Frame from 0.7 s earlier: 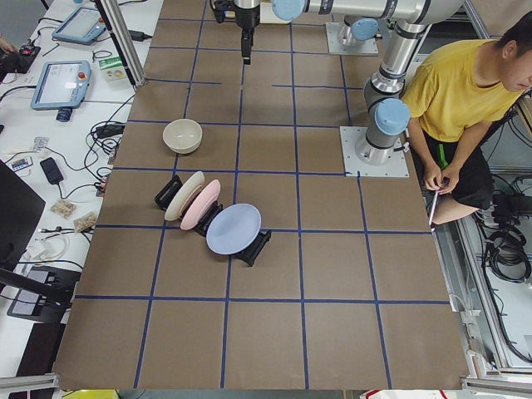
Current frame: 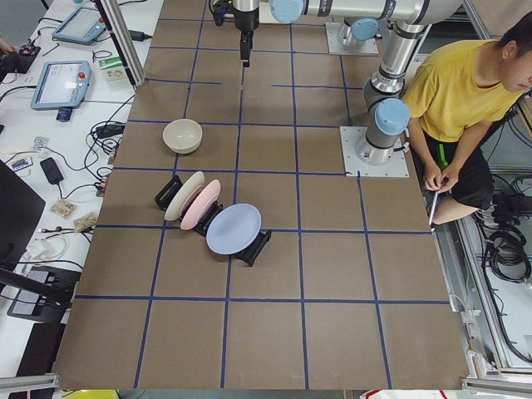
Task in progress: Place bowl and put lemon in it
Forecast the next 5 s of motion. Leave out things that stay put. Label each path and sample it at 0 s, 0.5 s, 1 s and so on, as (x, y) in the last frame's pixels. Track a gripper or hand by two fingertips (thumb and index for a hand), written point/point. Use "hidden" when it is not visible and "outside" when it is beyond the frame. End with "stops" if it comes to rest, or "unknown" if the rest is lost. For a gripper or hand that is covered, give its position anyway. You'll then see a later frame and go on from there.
cream bowl: (182, 136) (182, 136) (182, 136) (182, 136) (182, 136) (186, 127) (190, 118) (200, 106) (220, 91) (240, 76) (241, 76)
right gripper (near arm): (246, 67)/(246, 62) (231, 90)/(231, 83) (215, 112)/(215, 104) (199, 134)/(200, 125) (183, 156)/(184, 146) (184, 148)/(185, 140) (188, 135)/(188, 130) (198, 121)/(199, 117) (218, 105)/(219, 101) (239, 89)/(239, 85) (240, 81)/(240, 76)

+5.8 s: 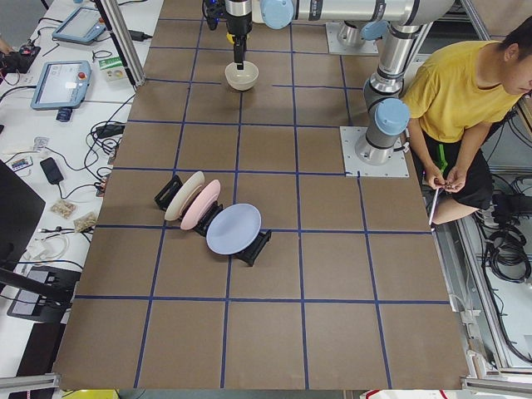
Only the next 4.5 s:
yellow lemon: (234, 37) (237, 49) (240, 60) (243, 71) (243, 74) stops
left gripper (far arm): (234, 40)/(234, 35) (235, 52)/(235, 46) (237, 64)/(237, 58) (239, 75)/(239, 69) (240, 79)/(240, 72) (241, 81)/(241, 74) (239, 76)/(239, 69) (241, 53)/(241, 47) (242, 38)/(242, 33) (243, 33)/(243, 28)
hand on the left: (444, 182)/(438, 189) (446, 173)/(439, 182) (448, 164)/(439, 176) (451, 156)/(440, 170) (452, 154)/(441, 170) (454, 153)/(443, 171) (453, 154)/(443, 172) (452, 151)/(445, 169) (447, 151)/(442, 166) (439, 154)/(436, 162)
hand on the right: (447, 183)/(443, 189) (447, 183)/(444, 189) (447, 184)/(444, 190) (446, 185)/(445, 190) (448, 185)/(446, 191) (449, 185)/(448, 192) (451, 186)/(453, 197) (453, 184)/(455, 194) (453, 180)/(452, 189) (452, 176)/(447, 185)

